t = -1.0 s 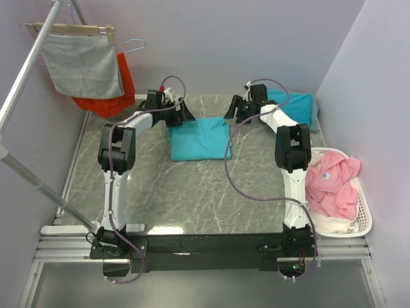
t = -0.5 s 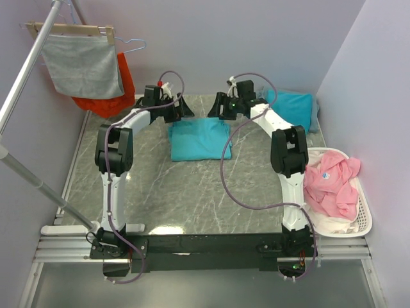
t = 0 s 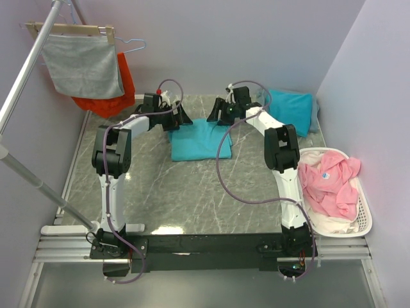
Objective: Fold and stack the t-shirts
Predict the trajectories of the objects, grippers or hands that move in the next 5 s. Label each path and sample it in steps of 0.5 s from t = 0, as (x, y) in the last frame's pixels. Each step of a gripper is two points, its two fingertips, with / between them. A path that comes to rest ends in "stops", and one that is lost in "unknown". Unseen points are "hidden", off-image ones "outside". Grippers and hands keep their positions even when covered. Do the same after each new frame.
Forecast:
folded turquoise t-shirt: (201, 139) (202, 139) (202, 138) (202, 138) (202, 139) (202, 141) (202, 142) (204, 143) (204, 143) (213, 134) (225, 122)
robot's left gripper: (180, 128)/(192, 123) (178, 127)/(191, 123) (169, 119)/(185, 115) (167, 133)/(183, 129) (175, 134)/(187, 130) (186, 136)/(186, 136) (180, 140)/(181, 140) (174, 138)/(185, 133) (171, 138)/(183, 133) (176, 138)/(188, 134) (177, 139)/(189, 134)
robot's right gripper: (208, 121)/(218, 124) (216, 119)/(226, 122) (225, 113)/(236, 116) (226, 130)/(237, 133) (220, 134)/(229, 137) (216, 140)/(216, 140) (224, 140)/(224, 140) (228, 136)/(237, 139) (224, 138)/(233, 142) (213, 143)/(213, 143) (240, 111)/(240, 111)

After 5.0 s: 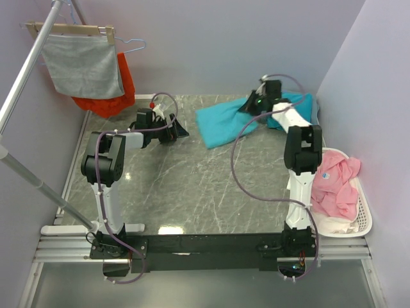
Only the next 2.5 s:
folded turquoise t-shirt: (225, 122) (274, 103) (292, 110) stops
folded teal-blue t-shirt: (289, 112) (290, 113) (301, 118) stops
robot's left gripper: (177, 139)/(189, 134) (178, 134)/(190, 129) (183, 136)/(195, 131) (183, 139)/(195, 134) (174, 126)/(191, 123) unknown
robot's right gripper: (240, 111)/(240, 111) (290, 93)/(290, 93) (314, 111)/(314, 111) (303, 112)/(317, 125) (281, 111)/(299, 121) unknown

